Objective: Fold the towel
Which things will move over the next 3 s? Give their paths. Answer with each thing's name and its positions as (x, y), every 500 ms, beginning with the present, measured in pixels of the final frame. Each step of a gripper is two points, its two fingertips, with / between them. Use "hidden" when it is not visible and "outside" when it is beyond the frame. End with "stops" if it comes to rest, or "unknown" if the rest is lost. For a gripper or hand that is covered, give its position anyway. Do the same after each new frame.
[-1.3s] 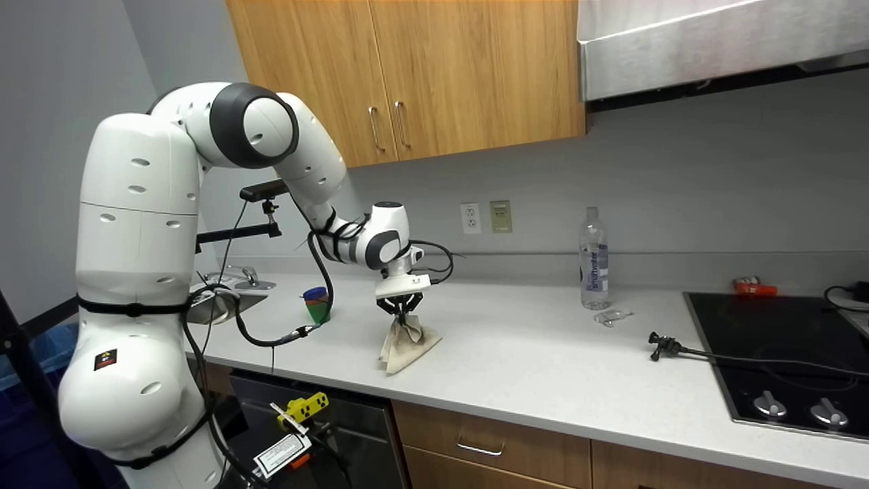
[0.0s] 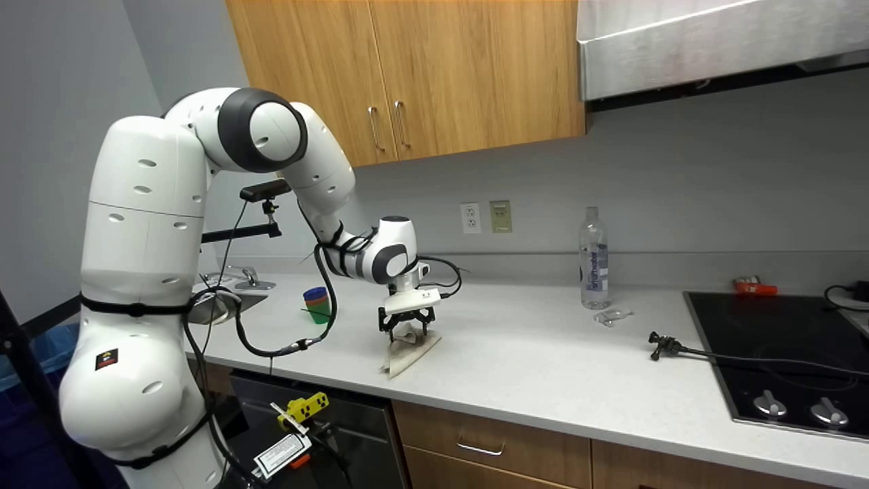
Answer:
gripper: (424, 334)/(394, 340) (414, 338)/(384, 341) (404, 327)/(374, 328) (393, 316)/(365, 314) (403, 313)/(373, 312) (409, 314)/(377, 312) (401, 299)/(370, 298)

